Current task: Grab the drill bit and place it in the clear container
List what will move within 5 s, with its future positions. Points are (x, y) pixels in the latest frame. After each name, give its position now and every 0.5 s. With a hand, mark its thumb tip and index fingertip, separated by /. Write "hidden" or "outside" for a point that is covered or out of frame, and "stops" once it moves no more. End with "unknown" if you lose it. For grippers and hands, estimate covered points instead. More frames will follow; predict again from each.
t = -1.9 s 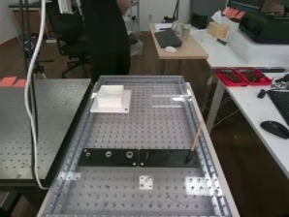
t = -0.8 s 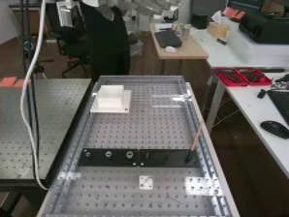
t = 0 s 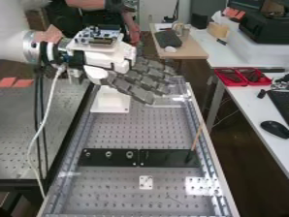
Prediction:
five-fingered robot hand: (139, 73)/(175, 72) (144, 107)/(178, 110) (149, 124)/(175, 123) (155, 137)/(173, 133) (161, 143)/(175, 140) (164, 147)/(178, 143) (165, 149)/(178, 147) (166, 150)/(179, 149) (167, 152)/(179, 150) (167, 151)/(179, 149) (167, 150)/(178, 146)
black-gloved human hand: (129, 9)/(136, 10) (131, 20)/(138, 22) (136, 27)/(144, 28) (138, 33)/(146, 34) (138, 36)/(144, 37) (139, 37)/(146, 39) stops
bare human hand: (139, 36)/(136, 44) (140, 46)/(136, 54) (138, 47)/(135, 54) (136, 47)/(134, 54) stops

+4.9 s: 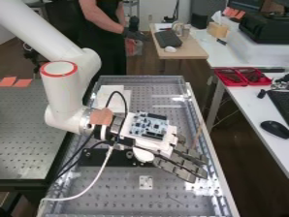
five-fingered robot hand: (167, 150)/(179, 146) (167, 149)/(177, 145) (168, 151)/(175, 148) (166, 149)/(174, 147) (166, 150)/(173, 148) (165, 151)/(172, 149) stops

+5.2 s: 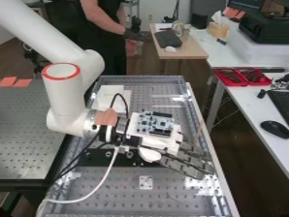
thin dark drill bit: hidden hidden hidden hidden hidden hidden (174, 102) (169, 84) (165, 68) (166, 75) (167, 82)
five-fingered robot hand: (167, 152)/(172, 151) (167, 153)/(171, 151) (166, 153)/(170, 151) (166, 151)/(170, 150) (168, 148)/(172, 146) (171, 134)/(175, 132) (171, 103)/(175, 101) (167, 79)/(171, 78) (163, 63)/(167, 63) (164, 70)/(170, 69) (165, 76)/(172, 75)
black-gloved human hand: (143, 39)/(148, 40) (143, 39)/(148, 40) (142, 39)/(147, 40) (143, 38)/(148, 38) (143, 34)/(148, 34) (144, 23)/(149, 23) (144, 10)/(149, 9) outside outside outside outside

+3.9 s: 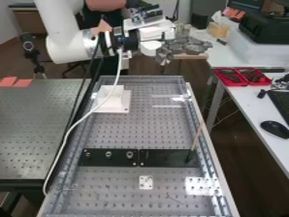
thin dark drill bit: (164, 67) (165, 74) (167, 81) (168, 88) (169, 95) (170, 102) stops
five-fingered robot hand: (163, 62)/(167, 61) (163, 68)/(169, 68) (164, 74)/(172, 74) (165, 80)/(174, 80) (166, 86)/(177, 86) (167, 92)/(180, 92) (165, 86)/(184, 84) (154, 62)/(184, 58) (143, 55)/(178, 47) (137, 51)/(175, 38) (137, 50)/(176, 35)
black-gloved human hand: outside outside outside outside outside (140, 20)/(149, 22) (140, 11)/(149, 13) outside outside outside outside
bare human hand: outside outside outside outside outside (135, 19)/(131, 23) (137, 18)/(133, 23) (139, 8)/(135, 14) outside outside outside

